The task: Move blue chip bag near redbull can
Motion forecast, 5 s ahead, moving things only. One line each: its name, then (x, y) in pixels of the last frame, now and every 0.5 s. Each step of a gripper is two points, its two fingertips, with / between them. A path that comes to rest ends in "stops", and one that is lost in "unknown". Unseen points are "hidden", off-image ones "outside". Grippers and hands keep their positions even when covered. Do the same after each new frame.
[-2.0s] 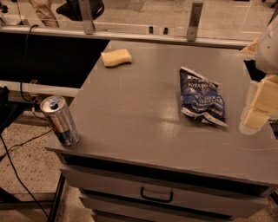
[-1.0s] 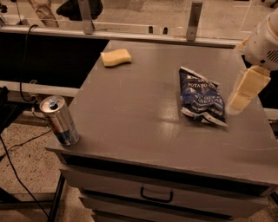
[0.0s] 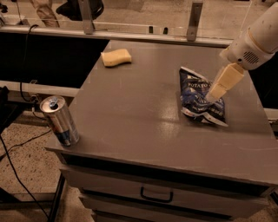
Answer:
blue chip bag: (202, 98) (202, 98) (203, 100) (203, 99) (203, 98) (191, 86) (179, 74) (170, 79) (160, 84) (151, 89) (146, 93)
robot gripper with yellow fingers: (208, 100)/(218, 58) (204, 104)/(212, 68) (199, 110)/(204, 88) (200, 107)/(204, 91) (201, 104)/(203, 95) (191, 92)/(193, 83) (181, 80)/(183, 72) (171, 85)/(173, 76) (162, 89)/(162, 80) (154, 93)/(153, 84) (148, 97)/(147, 88)

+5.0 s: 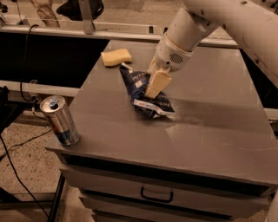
blue chip bag: (146, 93) (138, 95) (127, 97) (121, 96) (117, 98) (110, 102) (103, 106) (103, 106) (104, 111) (100, 111) (100, 111)
robot gripper with yellow fingers: (148, 97)/(147, 88) (141, 99)/(140, 90) (131, 100)/(129, 91) (125, 100)/(123, 91) (122, 102)/(119, 93) (115, 105)/(112, 96) (108, 108)/(105, 99) (107, 109)/(103, 97) (106, 112)/(100, 94) (112, 117)/(97, 78) (113, 117)/(98, 72)

